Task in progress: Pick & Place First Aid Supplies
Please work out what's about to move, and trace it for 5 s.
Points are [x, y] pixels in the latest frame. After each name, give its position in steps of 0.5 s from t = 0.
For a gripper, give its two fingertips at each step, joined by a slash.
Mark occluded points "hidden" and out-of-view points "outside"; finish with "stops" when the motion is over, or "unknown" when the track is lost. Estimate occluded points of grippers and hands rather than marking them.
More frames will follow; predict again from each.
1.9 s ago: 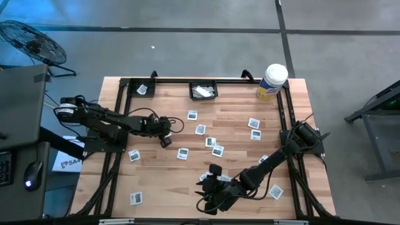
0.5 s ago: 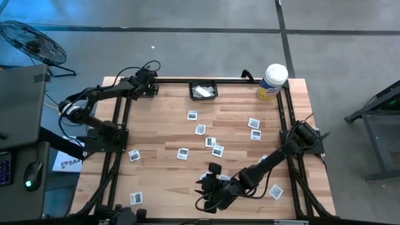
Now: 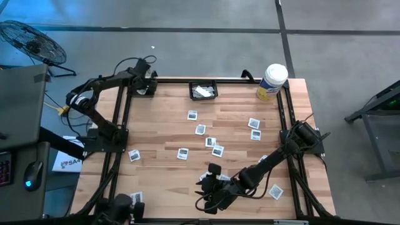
white first aid packet: [182, 154] [182, 154] [182, 154] [183, 153] [184, 152] [183, 150] [180, 144] [156, 102] hidden hidden hidden
robot's left gripper: [143, 85]/[143, 85] [144, 83]/[149, 84] [166, 111]/[168, 115] [180, 143]/[180, 150] [183, 145]/[183, 151] [182, 146]/[182, 147] [181, 142]/[181, 142] [153, 97]/[153, 97] [141, 86]/[141, 86] [146, 86]/[146, 86] [141, 87]/[145, 89]

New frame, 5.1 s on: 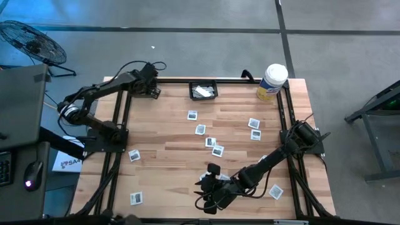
white first aid packet: [200, 129] [200, 129] [200, 129] [200, 129] [200, 129] [201, 129] [201, 129] [202, 128] [194, 119] hidden hidden
robot's left gripper: [144, 88]/[148, 90] [170, 112]/[173, 116] [183, 126]/[185, 130] [187, 126]/[189, 130] [197, 128]/[198, 133] [203, 129]/[205, 133] [203, 130]/[205, 134] [203, 130]/[203, 131] [198, 124]/[198, 124] [159, 94]/[159, 94] [146, 84]/[146, 84]
robot's right gripper: [194, 192]/[195, 185] [194, 192]/[195, 185] [193, 190]/[195, 183] [203, 178]/[205, 172] [209, 174]/[211, 168] [209, 172]/[212, 167] [209, 173]/[212, 168] [208, 174]/[211, 168] [209, 177]/[212, 172] [207, 181]/[210, 176] [206, 182]/[209, 176]

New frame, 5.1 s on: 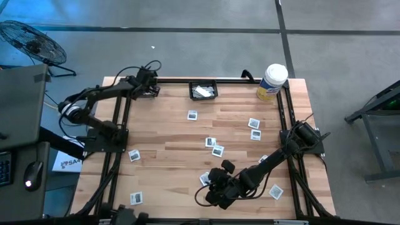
white first aid packet: [193, 115] [193, 115] [193, 115] [193, 116] [194, 120] [195, 140] [195, 145] [195, 145] [195, 146] [194, 145] [194, 142]
robot's left gripper: [146, 84]/[146, 84] [145, 83]/[148, 84] [175, 97]/[177, 100] [192, 113]/[195, 116] [189, 118]/[191, 122] [193, 142]/[193, 146] [196, 148]/[195, 152] [200, 146]/[198, 151] [202, 142]/[201, 146] [202, 140]/[200, 144] [199, 139]/[199, 140]
robot's right gripper: [206, 182]/[209, 176] [206, 182]/[209, 177] [206, 182]/[209, 177] [206, 185]/[209, 180] [205, 185]/[208, 180] [205, 186]/[208, 180] [205, 186]/[208, 181] [209, 194]/[211, 188] stops

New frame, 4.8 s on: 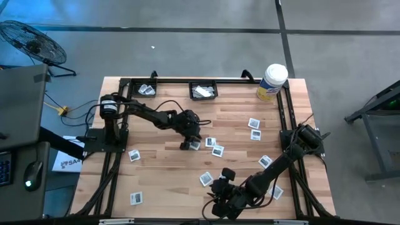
white first aid packet: [194, 145] [192, 137] [179, 113] hidden hidden hidden hidden [145, 89] [145, 89] hidden hidden
robot's left gripper: [201, 140]/[200, 143] [198, 134]/[198, 134] [186, 114]/[186, 114] [147, 80]/[147, 80] [145, 83]/[145, 83] [143, 82]/[143, 82] [147, 87]/[147, 87] [147, 87]/[149, 88] [140, 82]/[145, 85] [146, 89]/[151, 90] [148, 93]/[152, 95]

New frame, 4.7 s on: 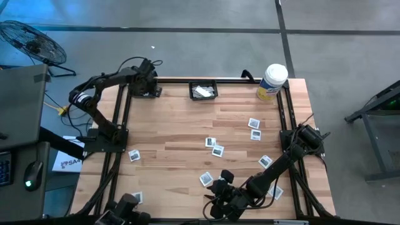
robot's left gripper: [148, 93]/[152, 94] [147, 91]/[152, 92] [153, 90]/[157, 93] [175, 115]/[176, 120] [176, 123]/[176, 129] stops
robot's right gripper: [205, 195]/[207, 189] [205, 196]/[207, 189] [205, 193]/[208, 187] [202, 171]/[205, 166] [208, 148]/[212, 143] [210, 143]/[214, 139] [209, 142]/[213, 138] [206, 144]/[210, 140] [195, 145]/[199, 143] [200, 144]/[205, 141] [204, 146]/[208, 143]

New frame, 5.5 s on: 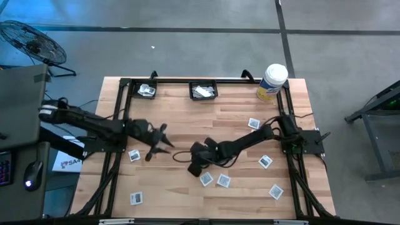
white first aid packet: hidden hidden hidden [197, 155] [198, 151] [194, 147] [192, 150] [191, 152] [191, 152] [191, 151] [190, 146]
robot's left gripper: [174, 148]/[172, 154] [182, 156]/[180, 162] [196, 159]/[195, 165] [198, 156]/[198, 161] [198, 156]/[198, 156] [195, 149]/[195, 149] [192, 155]/[192, 155] [189, 155]/[189, 160] [191, 154]/[190, 160] [189, 153]/[189, 155] [190, 151]/[190, 152]
robot's right gripper: [192, 159]/[195, 154] [197, 175]/[199, 169] [200, 184]/[203, 178] [199, 183]/[202, 178] [201, 183]/[203, 178] stops

